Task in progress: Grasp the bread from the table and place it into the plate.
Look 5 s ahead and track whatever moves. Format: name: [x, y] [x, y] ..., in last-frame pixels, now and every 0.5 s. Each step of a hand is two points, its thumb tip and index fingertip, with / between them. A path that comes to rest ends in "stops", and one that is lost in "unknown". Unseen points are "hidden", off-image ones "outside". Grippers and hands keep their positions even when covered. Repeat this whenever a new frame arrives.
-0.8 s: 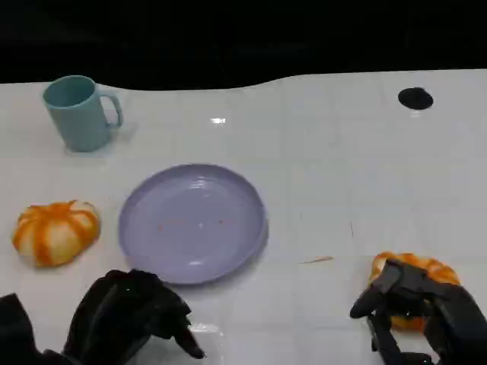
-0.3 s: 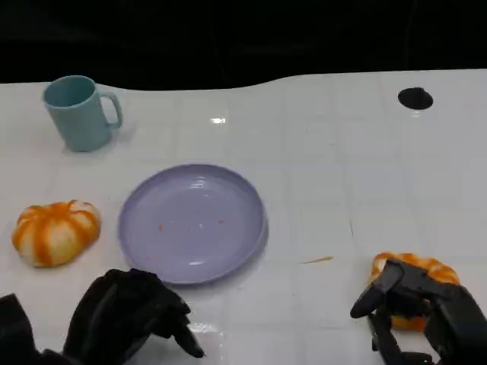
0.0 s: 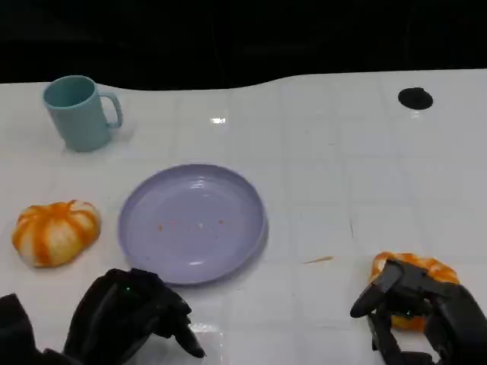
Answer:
orange striped bread roll: [413, 292] [413, 292] [413, 292] [413, 292] [413, 292] [411, 290] [408, 286] [405, 282] [399, 272] [392, 259] [386, 245]
left black robot hand: [187, 322]/[203, 356] [188, 321]/[204, 355] [188, 321]/[204, 355] [188, 321]/[205, 356] [189, 322]/[205, 356] [190, 321]/[206, 356] [192, 320]/[207, 355] [193, 320]/[209, 355] [195, 316]/[209, 353] [197, 311]/[209, 351] [199, 305]/[209, 349]
right black robot hand: [371, 314]/[352, 315] [371, 312]/[352, 311] [363, 312]/[341, 285] [383, 323]/[348, 273] [404, 334]/[355, 262] [407, 333]/[361, 255] [400, 325]/[364, 253] [393, 317]/[368, 250] [387, 305]/[368, 245] [382, 291]/[366, 238] [376, 277]/[364, 232]

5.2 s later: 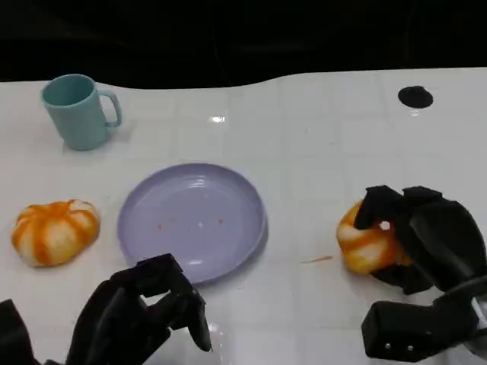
orange striped bread roll: [378, 236] [328, 207] [274, 198] [235, 208] [199, 210] [189, 226] [183, 235] stops
left black robot hand: [199, 304]/[208, 350] [200, 300]/[210, 347] [205, 304]/[215, 354] [212, 310]/[217, 362] [214, 312]/[218, 363] [214, 311]/[219, 363] [213, 309]/[218, 363] [209, 307]/[215, 363] [202, 310]/[210, 363] [197, 309]/[207, 363] [195, 303]/[207, 360]
right black robot hand: [369, 271]/[358, 227] [320, 244]/[309, 197] [269, 233]/[255, 189] [231, 240]/[215, 195] [208, 237]/[179, 182] [218, 243]/[192, 186] [252, 257]/[229, 214] [317, 286]/[297, 272] [359, 308]/[341, 303] [372, 310]/[355, 310] [371, 310]/[355, 311]

